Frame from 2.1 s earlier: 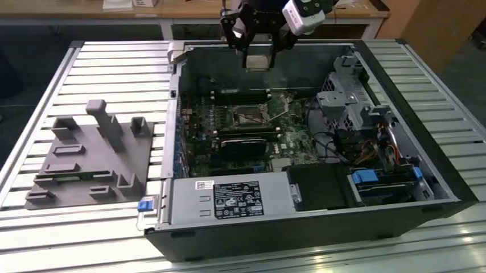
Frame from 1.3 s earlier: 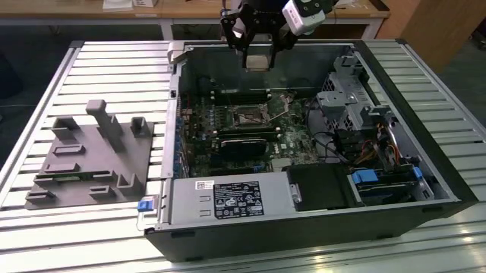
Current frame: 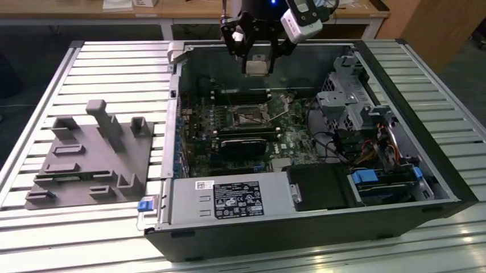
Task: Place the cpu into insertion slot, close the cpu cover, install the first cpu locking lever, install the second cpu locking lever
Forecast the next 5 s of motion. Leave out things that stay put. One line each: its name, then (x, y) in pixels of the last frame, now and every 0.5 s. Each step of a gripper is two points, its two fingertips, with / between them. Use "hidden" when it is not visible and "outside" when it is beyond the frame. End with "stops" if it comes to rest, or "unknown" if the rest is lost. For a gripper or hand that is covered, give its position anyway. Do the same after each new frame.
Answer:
silver CPU chip: (257, 67) (257, 69) (256, 71) (256, 72) (256, 74) (256, 75) (256, 77) (256, 79) (255, 81) (255, 84) (254, 86)
gripper: (267, 79)/(245, 79) (267, 80)/(245, 81) (267, 82)/(245, 82) (266, 83)/(245, 84) (266, 85)/(245, 85) (266, 86)/(245, 87) (266, 88)/(245, 88) (265, 90)/(245, 90) (265, 92)/(245, 92) stops

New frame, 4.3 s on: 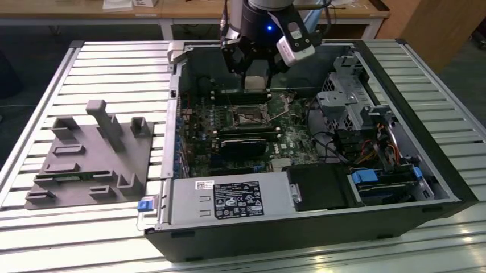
silver CPU chip: (255, 83) (255, 85) (254, 88) (254, 91) (254, 94) (254, 95) (254, 96) (254, 96) (254, 98) (255, 100) (256, 102)
gripper: (265, 93)/(244, 93) (265, 94)/(244, 95) (264, 96)/(244, 97) (264, 99)/(244, 100) (264, 102)/(244, 102) (263, 104)/(244, 105) (263, 104)/(244, 105) (263, 104)/(244, 105) (264, 106)/(244, 107) (264, 107)/(245, 108) (265, 109)/(246, 110)

